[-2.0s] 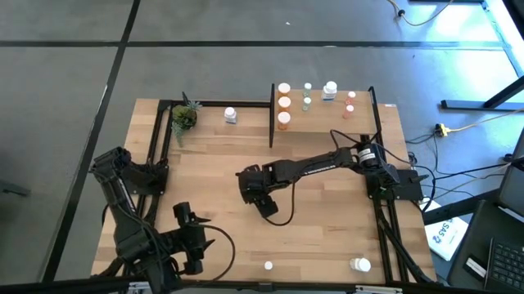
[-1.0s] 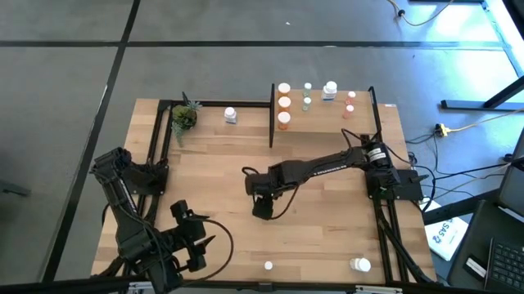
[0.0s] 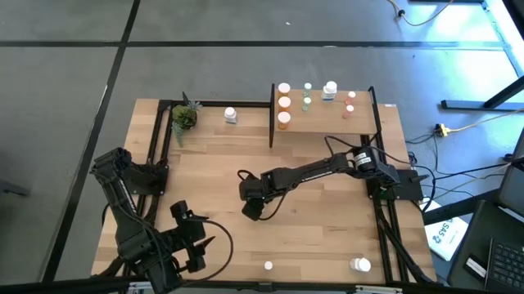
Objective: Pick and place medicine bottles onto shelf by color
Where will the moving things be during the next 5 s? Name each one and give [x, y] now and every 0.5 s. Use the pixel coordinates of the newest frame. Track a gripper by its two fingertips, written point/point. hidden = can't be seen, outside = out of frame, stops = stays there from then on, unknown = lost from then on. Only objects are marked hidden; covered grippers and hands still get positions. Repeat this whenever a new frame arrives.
robot's left gripper: [208, 219]/[214, 235] [208, 219]/[214, 235] [208, 219]/[214, 235] [208, 219]/[214, 235] [207, 219]/[213, 236] [207, 220]/[212, 237] [203, 221]/[208, 238] [204, 217]/[212, 232] [218, 204]/[229, 216] [232, 199]/[243, 208] [257, 189]/[267, 198]
robot's right gripper: [253, 204]/[259, 196] [253, 203]/[258, 195] [254, 202]/[260, 194] [257, 201]/[263, 194] [253, 195]/[260, 187] [257, 205]/[264, 197] [266, 202]/[274, 196] [273, 180]/[281, 171] [271, 191]/[273, 178] [287, 192]/[288, 178] [299, 201]/[299, 186]

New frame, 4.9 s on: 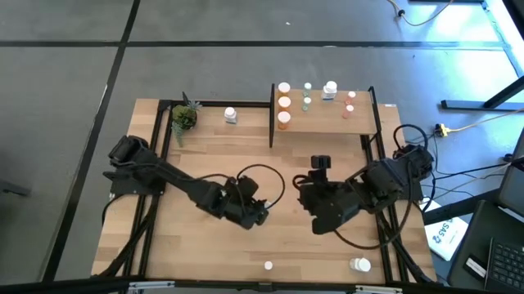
green medicine bottle with white cap: [266, 211] [266, 211] [266, 211] [266, 211] [266, 211] [266, 211] hidden hidden [263, 198] [259, 194] [251, 190]
robot's left gripper: [256, 190]/[266, 200] [262, 190]/[271, 200] [267, 192]/[275, 203] [265, 197]/[273, 207] [265, 198]/[273, 209] [265, 198]/[272, 208] [265, 198]/[271, 206] [266, 198]/[269, 202] [268, 196]/[271, 200] [264, 186]/[268, 189] [253, 182]/[258, 184]
robot's right gripper: [299, 199]/[298, 184] [300, 201]/[299, 186] [299, 200]/[299, 185] [299, 200]/[299, 185] [299, 201]/[298, 186] [299, 201]/[298, 186] [299, 201]/[298, 186] [299, 201]/[298, 186] [299, 201]/[298, 186] [297, 202]/[297, 186] [288, 191]/[290, 176]

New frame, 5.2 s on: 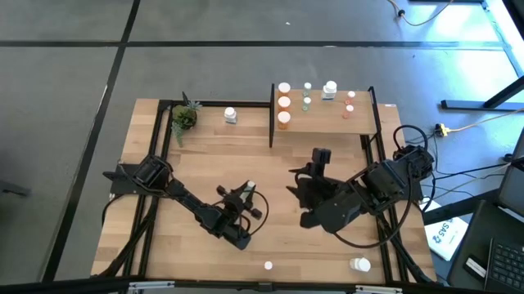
green medicine bottle with white cap: [247, 189] [247, 194] [246, 200] [248, 208] [253, 221] [251, 231] [250, 232] [251, 230] [251, 228] [252, 223] [253, 213]
robot's left gripper: [251, 182]/[256, 185] [250, 182]/[254, 185] [251, 188]/[255, 191] [253, 201]/[257, 205] [258, 216]/[260, 222] [258, 228]/[258, 234] [260, 231]/[260, 238] [263, 228]/[263, 235] [263, 227]/[263, 233] [261, 222]/[261, 229] [261, 210]/[262, 216]
robot's right gripper: [288, 186]/[290, 171] [282, 188]/[285, 172] [282, 191]/[285, 175] [284, 202]/[282, 187] [287, 225]/[279, 214] [281, 230]/[272, 221] [272, 229]/[263, 221] [268, 234]/[259, 226] [267, 234]/[258, 226] [284, 223]/[276, 212] [295, 214]/[288, 202]

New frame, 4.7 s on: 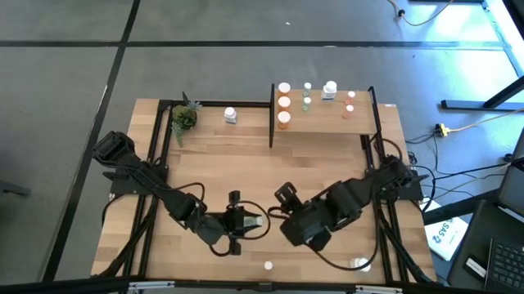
green medicine bottle with white cap: [253, 221] [254, 208] [254, 193] [257, 188] [261, 188] [267, 192] [273, 198] [275, 194] [276, 192] [285, 194] [289, 193]
robot's left gripper: [261, 218]/[261, 225] [261, 204]/[262, 211] [262, 181]/[264, 186] [260, 183]/[262, 188] [269, 185]/[270, 191] [271, 191]/[270, 198] [280, 196]/[280, 203] [282, 192]/[281, 198] [282, 191]/[281, 197] [291, 194]/[290, 200] [296, 191]/[295, 196]
robot's right gripper: [290, 224]/[282, 212] [296, 211]/[289, 198] [290, 195]/[286, 182] [306, 183]/[305, 169] [298, 187]/[297, 173] stops

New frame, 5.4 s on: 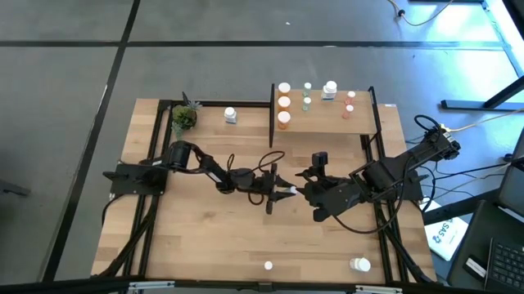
green medicine bottle with white cap: [291, 190] [287, 194] [287, 196] [287, 199] stops
robot's left gripper: [296, 189]/[295, 195] [292, 192]/[292, 197] [291, 191]/[291, 199] [293, 188]/[294, 197] [280, 185]/[280, 196] [264, 191]/[264, 203] stops
robot's right gripper: [296, 188]/[296, 175] [296, 188]/[296, 175] [296, 188]/[296, 175] [296, 188]/[296, 175] [296, 188]/[296, 175] [295, 189]/[295, 175] [301, 202]/[299, 188] [298, 206]/[296, 195] [295, 199]/[294, 189] [297, 204]/[295, 195] [298, 208]/[295, 195]

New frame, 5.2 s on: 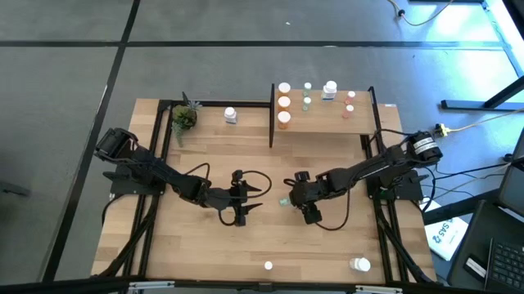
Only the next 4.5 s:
green medicine bottle with white cap: [287, 201] [287, 201] [287, 201] [289, 199] hidden [326, 205] [324, 207] [323, 210] [323, 211] hidden
robot's right gripper: [297, 208]/[294, 195] [294, 208]/[292, 195] [293, 205]/[291, 198] [297, 206]/[297, 200] [312, 207]/[314, 201] [327, 210]/[330, 205] [327, 213]/[329, 208] [323, 216]/[325, 206] [323, 208]/[325, 198] [319, 195]/[323, 184]

